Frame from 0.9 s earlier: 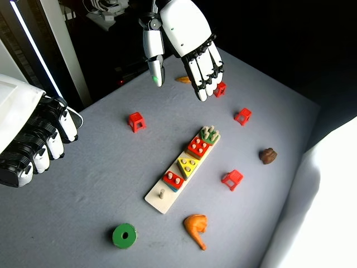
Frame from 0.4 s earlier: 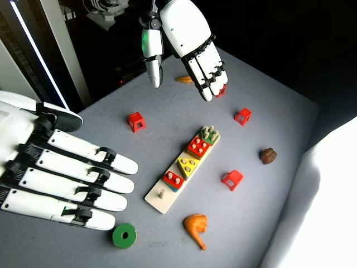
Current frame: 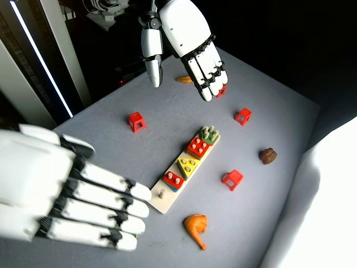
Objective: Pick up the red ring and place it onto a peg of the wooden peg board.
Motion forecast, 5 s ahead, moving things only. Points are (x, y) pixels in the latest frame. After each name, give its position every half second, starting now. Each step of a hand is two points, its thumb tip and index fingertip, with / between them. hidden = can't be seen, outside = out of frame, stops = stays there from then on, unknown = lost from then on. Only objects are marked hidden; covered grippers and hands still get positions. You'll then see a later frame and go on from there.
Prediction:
left robot hand: (93, 151)/(150, 195) (113, 208)/(169, 218) (106, 226)/(161, 231) (106, 232)/(154, 238) (109, 236)/(145, 240) (112, 236)/(137, 237) (126, 230)/(151, 230) (140, 216)/(166, 215) (150, 200)/(174, 197) (155, 188)/(178, 185) (152, 190)/(175, 187)

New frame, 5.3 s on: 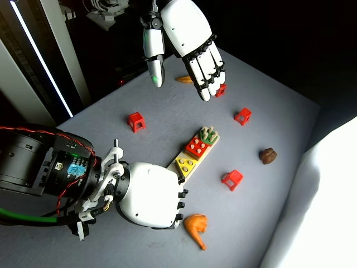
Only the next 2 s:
left robot hand: (151, 192)/(173, 189) (150, 193)/(178, 190) (134, 190)/(163, 195) (79, 176)/(100, 201) (50, 156)/(47, 180)

